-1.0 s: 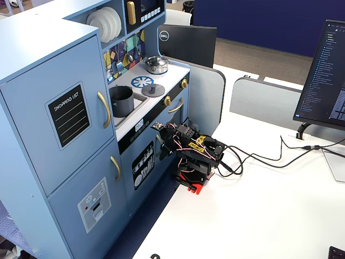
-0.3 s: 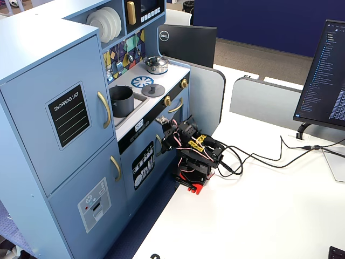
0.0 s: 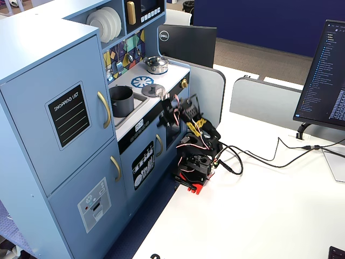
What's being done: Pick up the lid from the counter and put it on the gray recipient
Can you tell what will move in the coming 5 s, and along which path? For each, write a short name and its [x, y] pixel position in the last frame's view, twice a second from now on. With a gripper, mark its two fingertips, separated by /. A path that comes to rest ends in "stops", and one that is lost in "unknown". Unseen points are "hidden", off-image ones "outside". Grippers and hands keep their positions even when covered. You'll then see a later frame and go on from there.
gray lid: [153, 90] [153, 90] [153, 90] [153, 90] [153, 90] [153, 90] [152, 90] [149, 83] [134, 75] [124, 87] [120, 92]
black gripper: [157, 126]/[167, 127] [155, 90]/[164, 94] [154, 85]/[165, 85] [150, 87]/[161, 86] [146, 90]/[157, 87] [146, 88]/[156, 86] [150, 89]/[154, 87] [146, 81]/[149, 80] [130, 74]/[132, 71] [119, 85]/[121, 81] [115, 91]/[118, 88]

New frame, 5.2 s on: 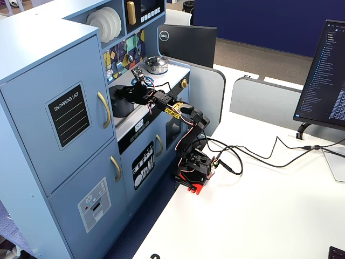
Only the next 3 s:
black gripper: [115, 92]/[118, 89] [113, 96]/[119, 89] [138, 106]/[146, 99] [153, 140]/[158, 140] [156, 156]/[161, 158] stops

